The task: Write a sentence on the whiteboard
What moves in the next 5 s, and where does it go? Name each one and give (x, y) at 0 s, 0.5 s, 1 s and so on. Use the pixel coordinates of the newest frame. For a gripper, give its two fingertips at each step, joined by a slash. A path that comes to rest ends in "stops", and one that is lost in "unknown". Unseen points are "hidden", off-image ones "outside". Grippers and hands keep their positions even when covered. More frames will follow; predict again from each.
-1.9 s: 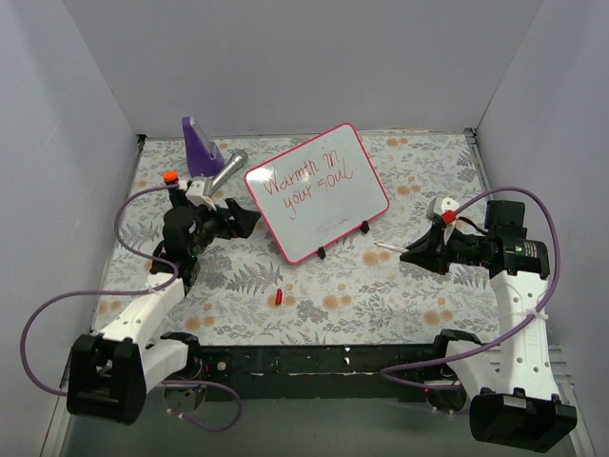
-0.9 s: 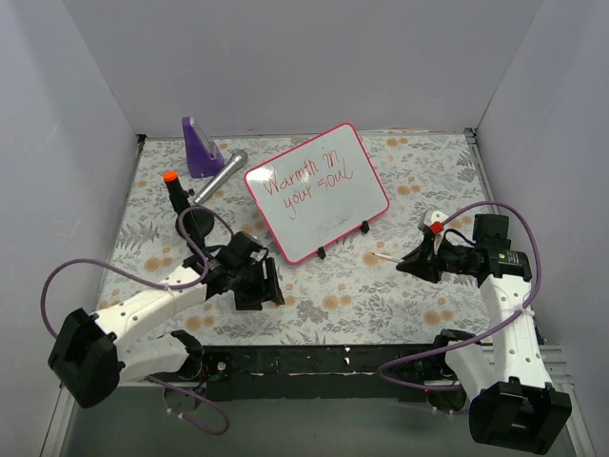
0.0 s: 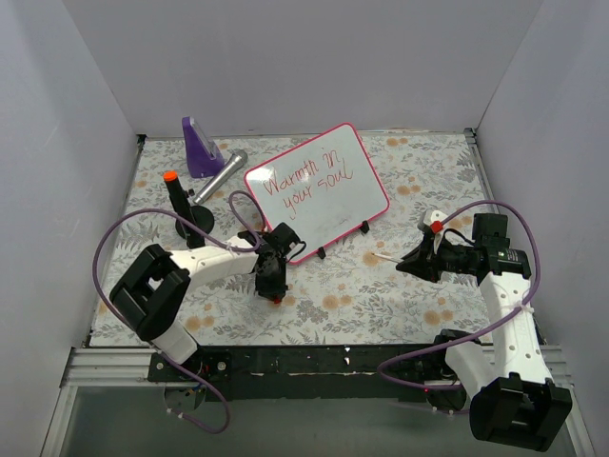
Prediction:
white marker pen: (396, 260) (394, 261) (383, 268) (366, 276) (352, 283) stops
red marker cap: (278, 297) (280, 298) (313, 280) (321, 286) (328, 291) stops
robot's left gripper: (274, 298)/(279, 298) (279, 300)/(282, 300) (310, 284)/(312, 286) (323, 290)/(324, 293) stops
robot's right gripper: (396, 263)/(397, 261) (395, 264)/(396, 262) (384, 272)/(384, 270) (364, 274)/(364, 272) (358, 285)/(357, 283) stops

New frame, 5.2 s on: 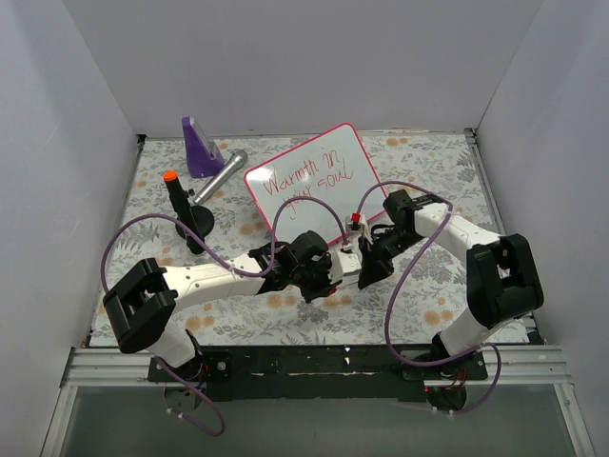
white marker pen: (351, 284) (356, 285) (356, 287) (350, 290) (351, 290) (351, 291) (351, 291) (354, 292) (359, 291) (368, 285) (406, 259)
red marker cap: (330, 291) (337, 293) (338, 296) (332, 298) (333, 297) (334, 298) (334, 298) (337, 299) (341, 298) (349, 288) (387, 255)
robot's left gripper: (328, 292)/(328, 295) (335, 293)/(336, 296) (337, 297)/(338, 300) (347, 270)/(352, 281) (306, 250)/(322, 279) (320, 286)/(329, 307) (330, 296)/(336, 308) (336, 304)/(337, 306) (344, 305)/(345, 306) (313, 236)/(334, 260) (269, 246)/(297, 255)
robot's right gripper: (357, 285)/(357, 283) (357, 290)/(356, 289) (356, 295)/(356, 294) (352, 295)/(351, 294) (353, 294)/(352, 293) (353, 294)/(352, 292) (352, 294)/(351, 292) (352, 296)/(351, 295) (357, 297)/(356, 296) (366, 283)/(366, 281) (405, 261)/(408, 258)

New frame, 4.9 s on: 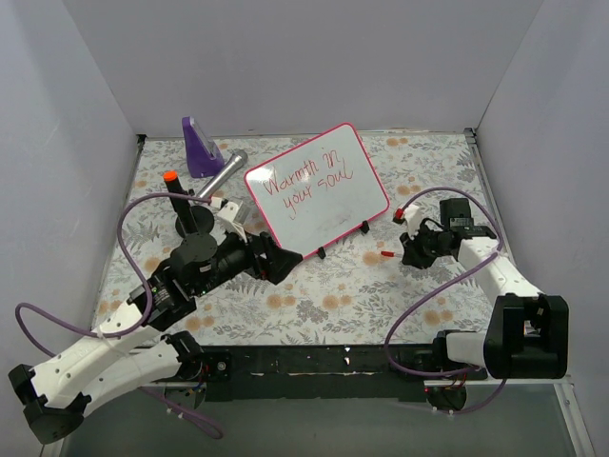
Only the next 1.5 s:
white marker pen: (406, 256) (405, 275) stops
robot's left gripper: (274, 242)/(302, 253) (244, 258)/(271, 260) (227, 234)/(259, 237) (225, 239)/(257, 243)
robot's right gripper: (402, 260)/(404, 258) (416, 255)/(430, 244) (436, 211)/(472, 197) (449, 204)/(489, 200)

